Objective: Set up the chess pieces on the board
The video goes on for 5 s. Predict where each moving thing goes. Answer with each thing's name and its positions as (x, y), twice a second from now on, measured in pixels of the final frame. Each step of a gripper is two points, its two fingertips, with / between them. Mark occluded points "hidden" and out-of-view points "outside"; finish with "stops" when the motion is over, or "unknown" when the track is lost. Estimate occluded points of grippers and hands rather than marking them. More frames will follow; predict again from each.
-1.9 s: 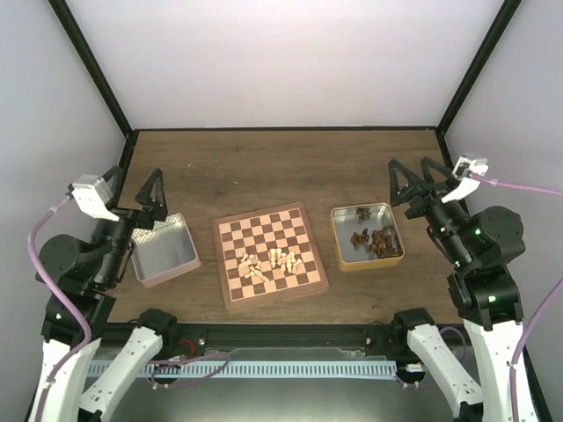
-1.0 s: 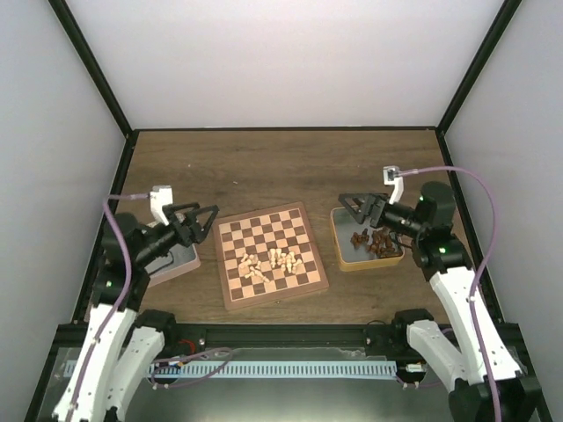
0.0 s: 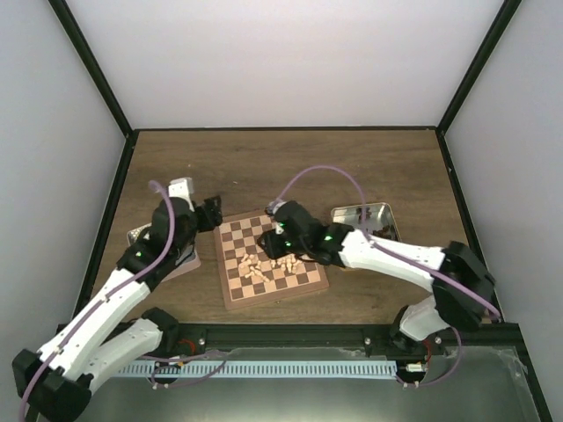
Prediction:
cream chess piece: (245, 264) (245, 264) (245, 263) hidden hidden hidden (253, 252) (252, 251) (250, 249) (250, 246) (243, 228)
cream chess piece: (252, 258) hidden hidden hidden hidden hidden hidden hidden hidden hidden (254, 244)
left gripper: (215, 198)/(220, 198) (183, 195)/(189, 189) (181, 194)/(188, 187) (185, 191)/(192, 185) (221, 224)/(228, 224) (235, 241)/(241, 243) (240, 249)/(245, 252) (244, 253)/(248, 256) (248, 252)/(251, 255) (242, 242)/(245, 244) (225, 223)/(229, 226)
right gripper: (258, 243)/(262, 238) (247, 262)/(251, 256) (246, 263)/(251, 258) (248, 257)/(252, 254) (251, 248)/(254, 244) (253, 247)/(255, 243) (254, 249)/(256, 245) (254, 249)/(255, 245) (252, 247)/(254, 243) (253, 244)/(254, 240) (251, 228)/(253, 224)

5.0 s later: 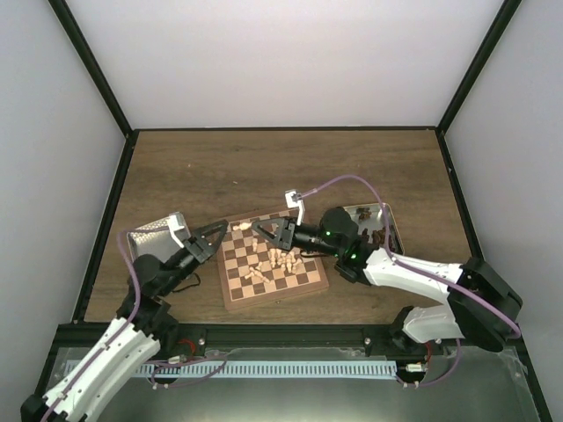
cream chess piece: (243, 227) (238, 224) hidden hidden hidden hidden hidden hidden (296, 211) hidden hidden
left gripper: (224, 222)/(228, 225) (225, 220)/(229, 226) (221, 221)/(224, 225) (215, 222)/(219, 225) (210, 222)/(214, 224) (212, 223)/(215, 226) (214, 224)/(216, 228) (220, 226)/(222, 230) (259, 226)/(259, 233) (294, 226)/(292, 235) (303, 221)/(301, 230)
right gripper: (251, 227)/(252, 223) (247, 224)/(248, 220) (257, 223)/(260, 220) (269, 222)/(272, 219) (280, 222)/(285, 219) (287, 217)/(291, 214) (288, 216)/(293, 214) (292, 212)/(298, 210) (329, 225)/(332, 213) (344, 229)/(349, 211) (344, 234)/(349, 214)

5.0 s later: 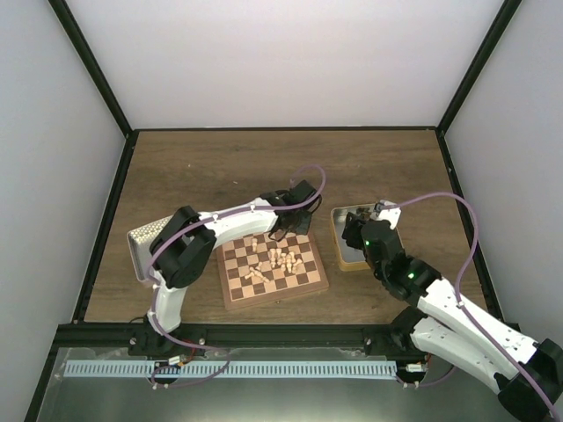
cream chess piece: (254, 244) (254, 244) (254, 244) (254, 244) hidden hidden hidden hidden (280, 237) (280, 228) (281, 216)
left gripper: (304, 221)/(302, 229) (305, 221)/(304, 229) (307, 221)/(305, 229) (306, 223)/(305, 232) (286, 232)/(284, 239) (259, 242)/(257, 249) (263, 243)/(262, 249) (270, 241)/(271, 246) (277, 240)/(279, 244) (278, 230)/(282, 237) (277, 218)/(284, 227)
right gripper: (344, 234)/(349, 215) (343, 236)/(348, 216) (342, 236)/(347, 215) (341, 236)/(346, 216) (329, 234)/(331, 221) (312, 232)/(312, 226) (300, 232)/(300, 227) (289, 232)/(288, 226) (278, 231)/(277, 226) (278, 224)/(277, 217) (282, 214)/(281, 206)

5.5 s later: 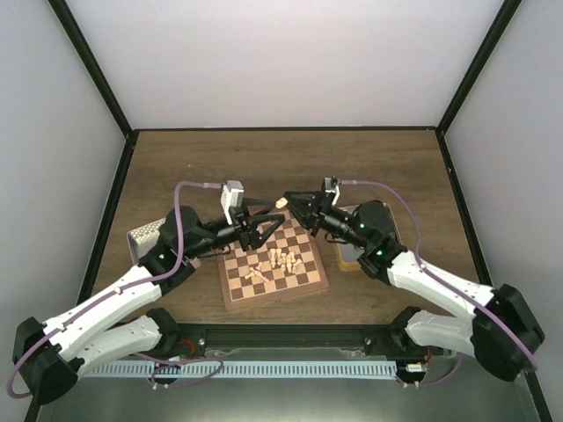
cream chess piece: (281, 203) (280, 200) (283, 203) (282, 196) (282, 192) (278, 198) (275, 204) hidden hidden hidden hidden
left gripper: (276, 205)/(285, 217) (277, 194)/(284, 206) (275, 195)/(282, 204) (277, 197)/(286, 205) (279, 194)/(283, 198) (275, 198)/(278, 202) (272, 201)/(274, 206) (287, 213)/(284, 221) (288, 212)/(285, 219) (287, 210)/(284, 217) (285, 207)/(282, 216)
right gripper: (286, 203)/(285, 193) (283, 200)/(282, 192) (287, 204)/(286, 194) (286, 198)/(287, 187) (286, 195)/(288, 185) (299, 202)/(298, 192) (313, 209)/(308, 199) (327, 231)/(324, 213) (333, 233)/(334, 212) stops

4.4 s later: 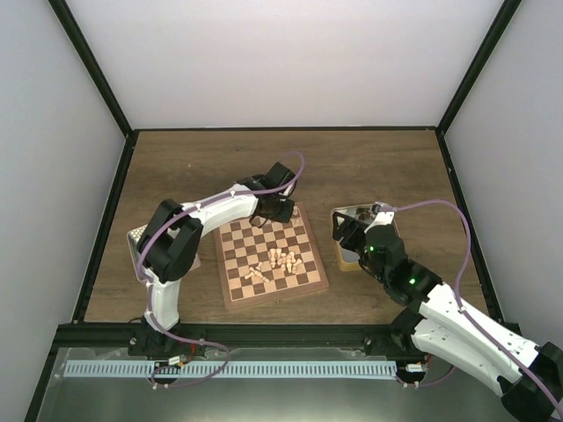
left gripper: (287, 210)/(284, 217) (287, 208)/(283, 217) (272, 202)/(273, 211) (234, 204)/(251, 210) (220, 203)/(241, 208) (212, 202)/(234, 206) (205, 200)/(227, 205) (205, 200)/(227, 205) stops
right gripper: (334, 235)/(335, 214) (333, 235)/(333, 213) (322, 238)/(318, 219) (300, 259)/(299, 246) (293, 266)/(293, 255) (291, 268)/(291, 259) (290, 271)/(289, 263) (287, 260)/(286, 253) (279, 236)/(280, 231) (279, 229)/(283, 224) (280, 229)/(285, 224)

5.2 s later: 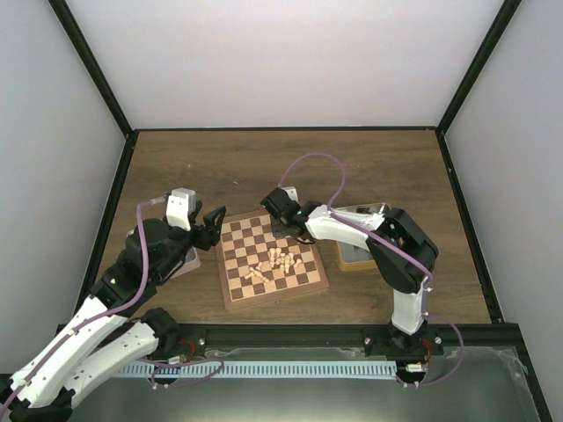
left gripper: (201, 202)/(225, 207) (202, 202)/(226, 207) (202, 202)/(226, 207) (203, 202)/(227, 208) (203, 202)/(227, 208) (206, 204)/(230, 210) (222, 213)/(242, 217) (262, 231)/(269, 233) (270, 233)/(275, 237) (271, 231)/(275, 235) (270, 225)/(274, 228)
right gripper: (281, 229)/(285, 224) (277, 229)/(285, 222) (298, 245)/(299, 235) (297, 261)/(297, 251) (293, 269)/(292, 260) (293, 264)/(292, 258) (293, 258)/(292, 252) (284, 246)/(282, 241) (274, 243)/(273, 237) (272, 243)/(271, 235) (270, 236)/(279, 227)

